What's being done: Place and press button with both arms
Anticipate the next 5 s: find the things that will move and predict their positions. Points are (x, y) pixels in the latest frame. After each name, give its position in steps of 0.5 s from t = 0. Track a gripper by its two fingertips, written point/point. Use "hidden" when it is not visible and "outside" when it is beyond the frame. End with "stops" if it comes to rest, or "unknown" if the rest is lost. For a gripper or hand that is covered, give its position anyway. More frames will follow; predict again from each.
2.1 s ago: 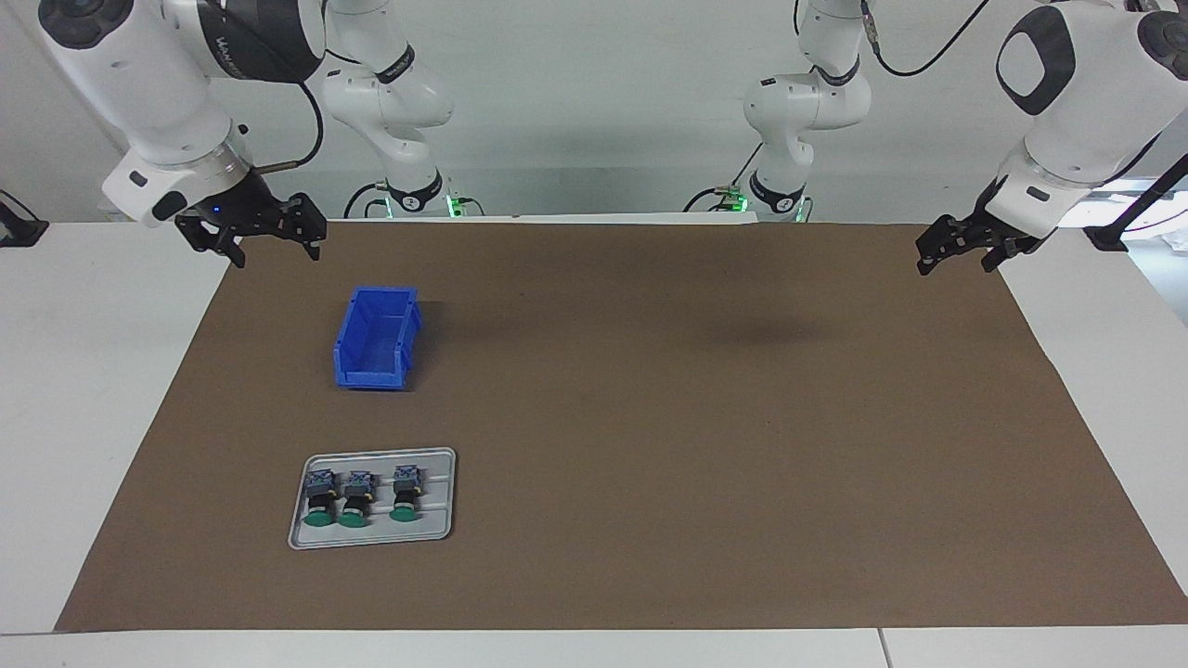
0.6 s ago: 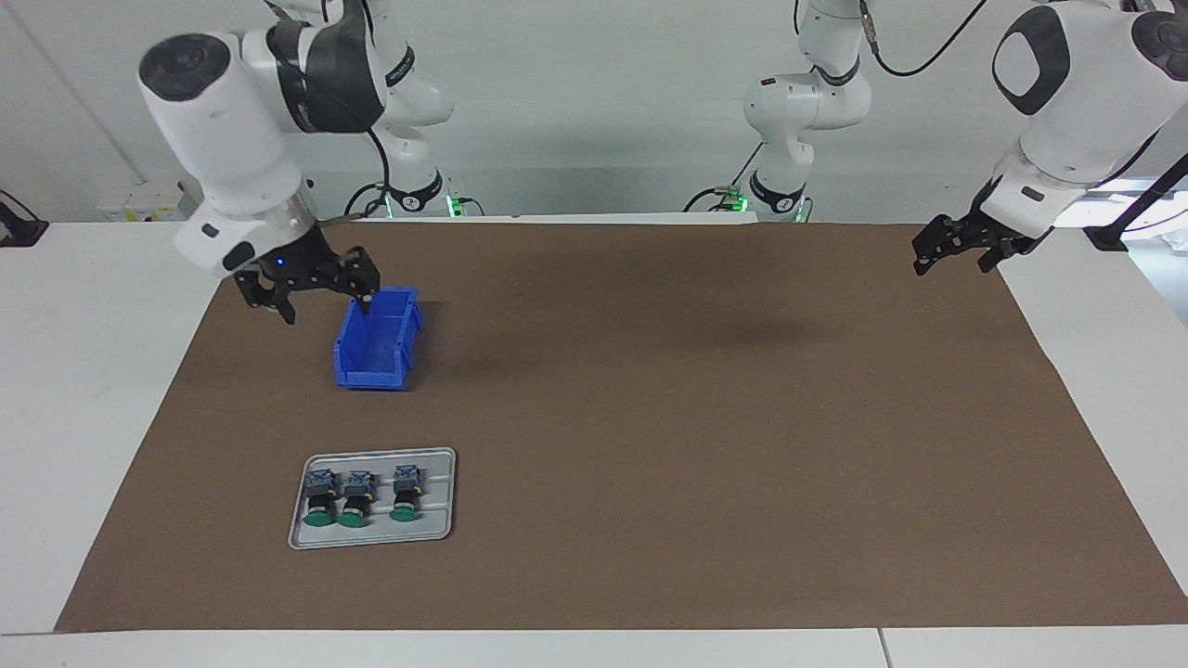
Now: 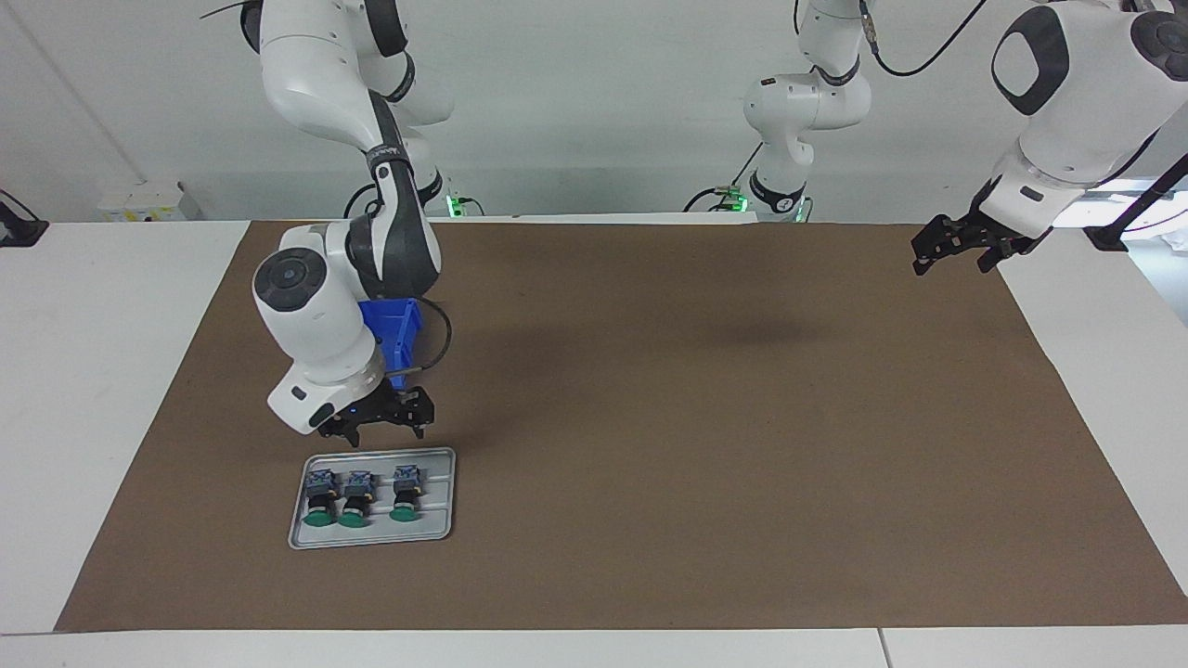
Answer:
green push button: (407, 492) (407, 492) (407, 492) (408, 491) (414, 486) (462, 451) (552, 401) (594, 367) (605, 368) stops
robot's right gripper: (358, 440)/(417, 433) (380, 472)/(419, 468) (393, 487)/(431, 482) (392, 490)/(422, 487) (397, 483)/(421, 480) (462, 441)/(486, 443) (546, 385)/(565, 396) (589, 356)/(603, 371) (604, 355)/(609, 374) (609, 360)/(611, 378) (611, 343)/(620, 382)

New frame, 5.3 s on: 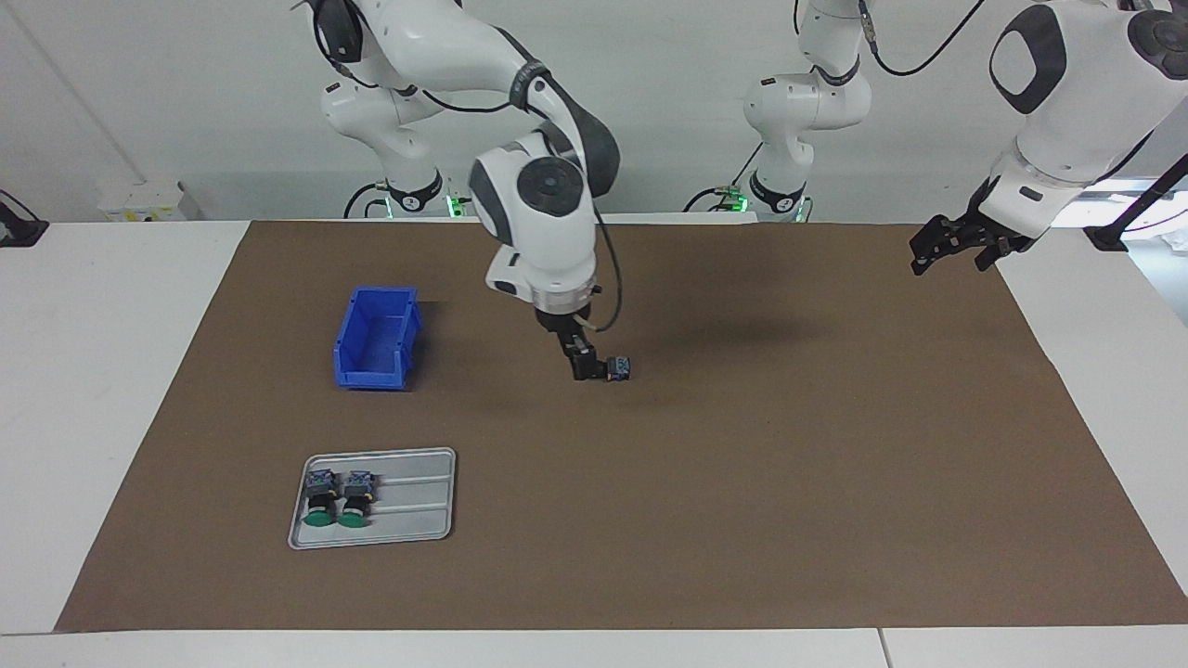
robot's left gripper: (921, 269)/(979, 263) (876, 277)/(928, 259) (823, 282)/(856, 247) (760, 291)/(775, 250) (678, 327)/(680, 283) (635, 348)/(633, 305) (600, 368)/(598, 328) (597, 375)/(594, 337) (596, 379)/(593, 346) (593, 374)/(592, 359) (601, 382)/(599, 367)
robot's right gripper: (553, 332)/(577, 376) (411, 322)/(458, 352) (276, 255)/(340, 265) (251, 234)/(316, 236) (228, 236)/(295, 234) (239, 240)/(309, 237) (243, 242)/(313, 238) (263, 249)/(332, 240) stops

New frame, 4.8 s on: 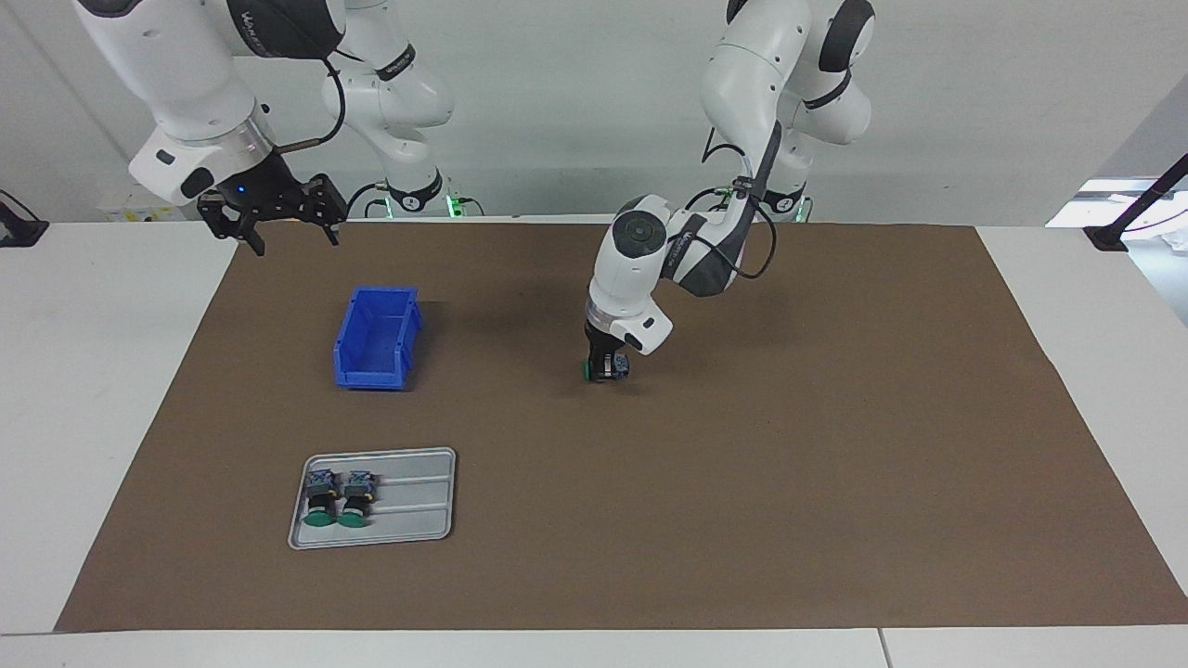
green push button: (607, 369) (612, 372) (616, 375) (628, 377) (644, 376) (656, 370) stops
robot's left gripper: (596, 378)/(594, 364) (617, 385)/(612, 370) (611, 386)/(606, 370) (622, 385)/(616, 370) (643, 386)/(637, 371) (656, 378)/(649, 364) (667, 381)/(659, 367) (657, 378)/(649, 364) (656, 381)/(648, 368) (665, 388)/(650, 364) (682, 392)/(660, 362)

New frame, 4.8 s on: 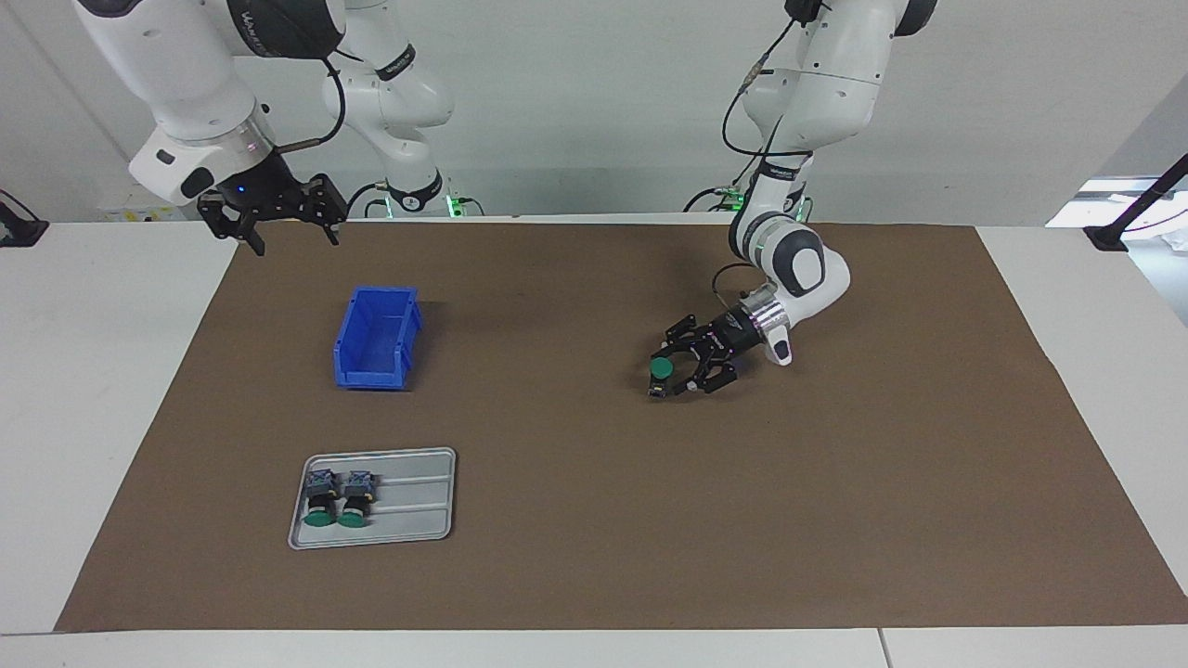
robot's left gripper: (676, 392)/(656, 363) (692, 388)/(664, 355) (702, 384)/(682, 353) (716, 389)/(703, 362) (706, 380)/(709, 358) (707, 365)/(725, 346) (684, 361)/(695, 355) (673, 366)/(674, 365) (669, 371)/(669, 370) stops

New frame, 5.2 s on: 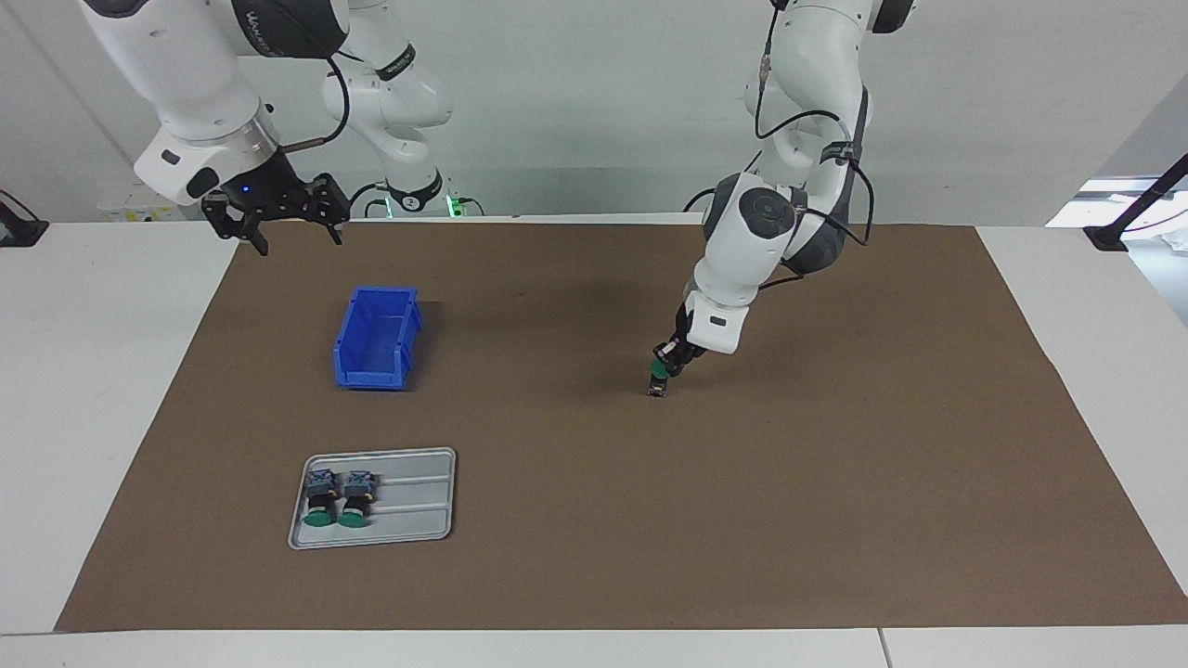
green push button: (659, 377) (659, 377) (659, 377) (659, 377) (659, 377) (659, 377) (656, 379) (613, 383) (483, 372) (371, 339) (368, 336)
robot's left gripper: (673, 373)/(674, 372) (728, 367)/(746, 354) (820, 373)/(857, 347) (904, 319)/(953, 297) (927, 254)/(982, 236) (918, 248)/(974, 230) stops
robot's right gripper: (268, 249)/(336, 239) (297, 248)/(364, 237) (504, 273)/(566, 273) (608, 333)/(662, 338) (626, 369)/(677, 376) (631, 378)/(680, 384) (646, 377)/(677, 380) (625, 386)/(644, 387) (445, 366)/(467, 364) (361, 338)/(382, 335) (361, 334)/(381, 332)

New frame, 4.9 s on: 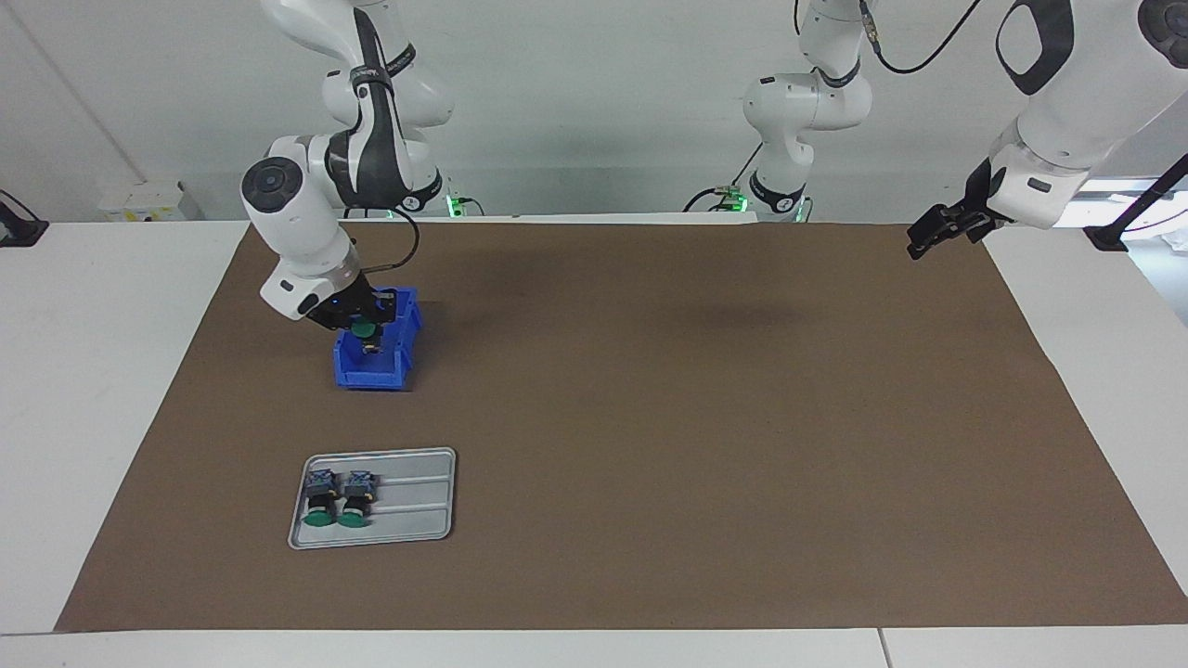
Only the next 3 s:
robot's right gripper: (361, 334)/(380, 332) (365, 337)/(384, 334) (362, 337)/(389, 333) (349, 332)/(388, 327) (288, 271)/(353, 263) (264, 248)/(335, 240) (260, 258)/(331, 250)

